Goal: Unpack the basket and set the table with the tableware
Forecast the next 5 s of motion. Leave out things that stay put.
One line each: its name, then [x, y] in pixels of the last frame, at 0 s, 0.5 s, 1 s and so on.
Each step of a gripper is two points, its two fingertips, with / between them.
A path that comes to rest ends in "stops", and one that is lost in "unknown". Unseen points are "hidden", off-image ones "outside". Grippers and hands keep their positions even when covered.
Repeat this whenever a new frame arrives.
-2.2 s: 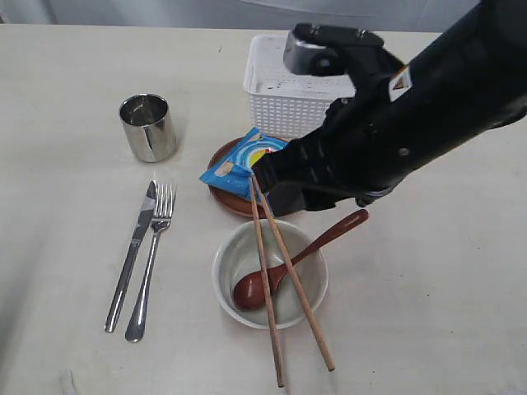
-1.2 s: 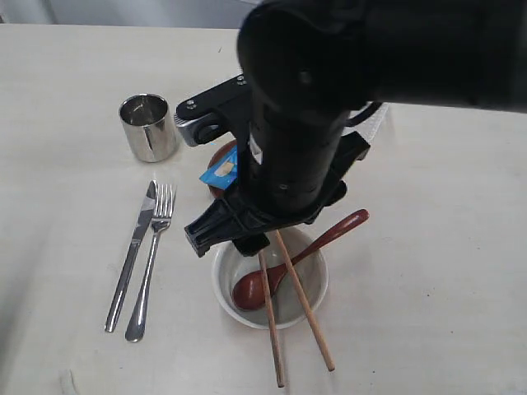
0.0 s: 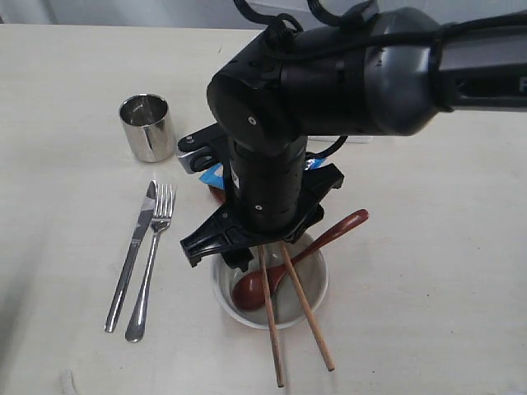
wooden chopstick: [292, 273] [285, 278] stops
robot's right gripper: [242, 264]/[289, 237] [257, 268]/[282, 253] [259, 268]/[282, 254] [254, 273]/[290, 251] [245, 253]/[293, 224] [261, 151]/[281, 140] [358, 36]/[358, 36] outside stops

